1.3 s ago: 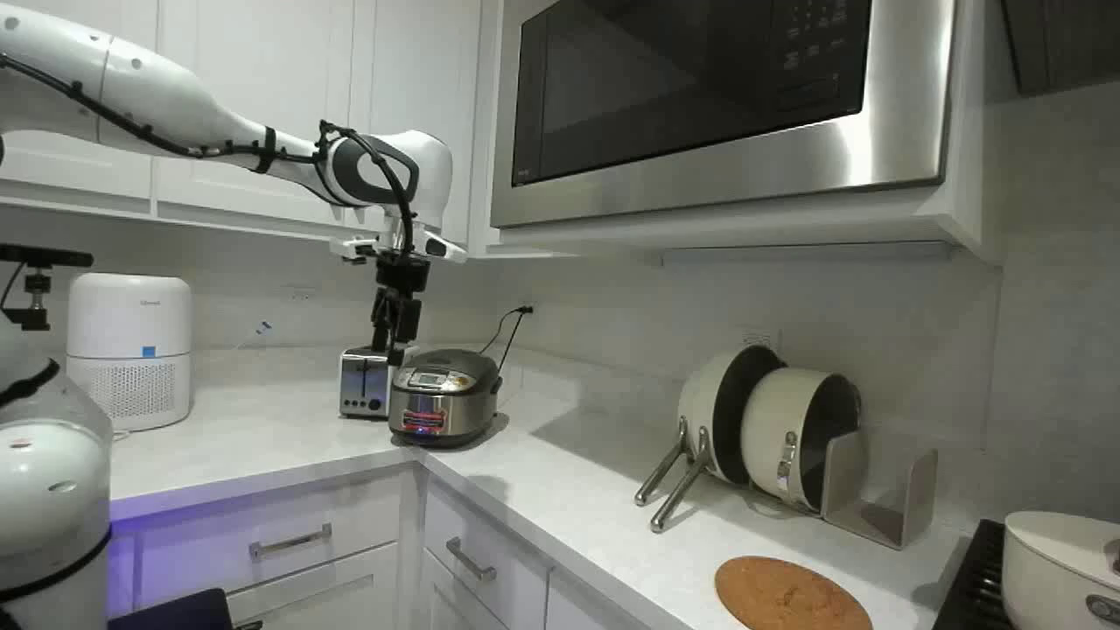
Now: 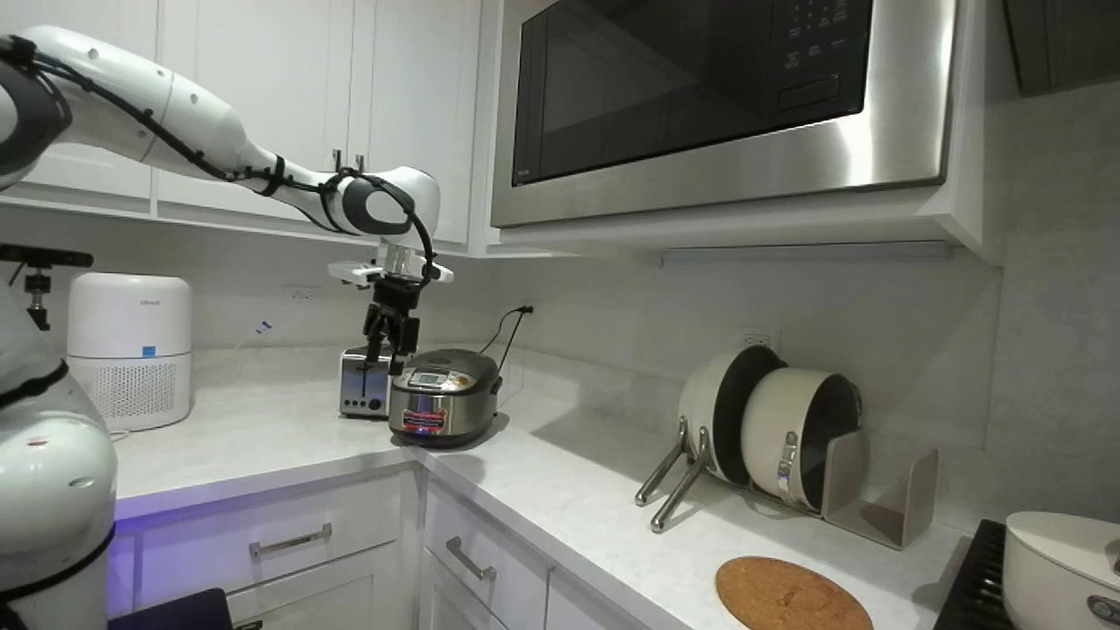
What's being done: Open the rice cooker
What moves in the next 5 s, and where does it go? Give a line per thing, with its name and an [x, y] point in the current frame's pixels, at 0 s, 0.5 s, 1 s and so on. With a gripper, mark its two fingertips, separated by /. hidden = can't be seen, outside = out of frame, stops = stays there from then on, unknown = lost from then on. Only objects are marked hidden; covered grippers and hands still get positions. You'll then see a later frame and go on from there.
gripper: [395, 374]/[373, 362] [410, 375]/[385, 363] [403, 370]/[391, 366] [402, 359]/[401, 359] [411, 351]/[410, 351] [418, 349]/[417, 349] [427, 352]/[427, 352] [431, 355]/[431, 355] [435, 356]/[435, 356] stops

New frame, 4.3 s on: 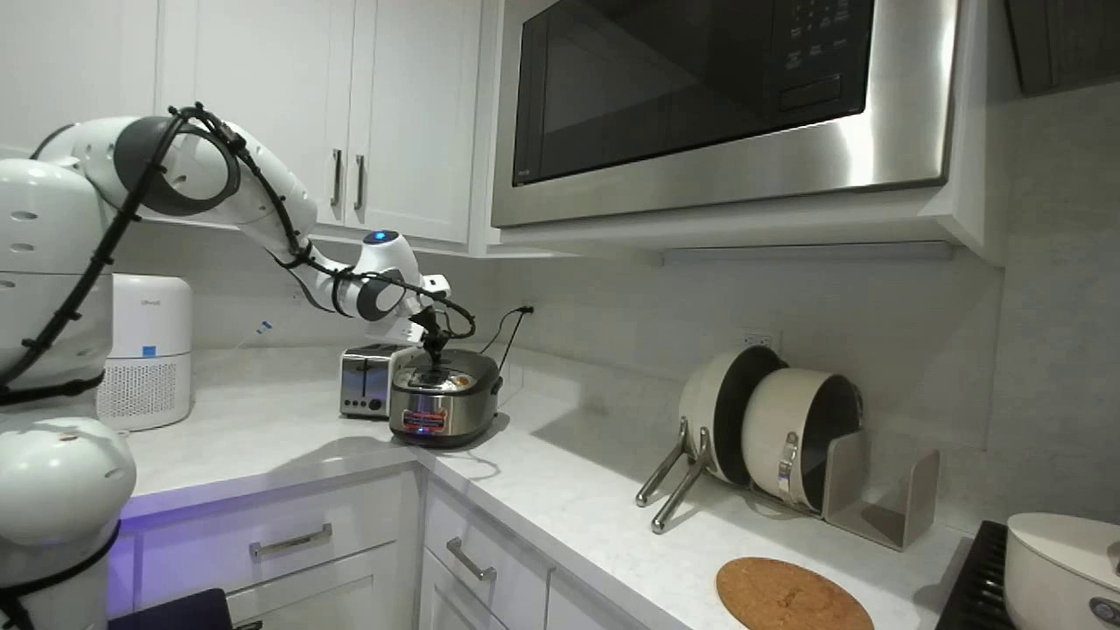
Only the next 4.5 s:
rice cooker lid: [453, 362] [453, 362] [453, 362] [454, 361] [459, 347] [464, 332] [467, 324] stops
gripper: [438, 357]/[437, 357] [440, 357]/[440, 357] [440, 357]/[440, 357] [440, 359]/[440, 359] [441, 352]/[441, 352] [445, 318]/[445, 318] [450, 305]/[449, 305] [441, 308]/[441, 308] [429, 320]/[428, 320] [423, 326]/[411, 326]

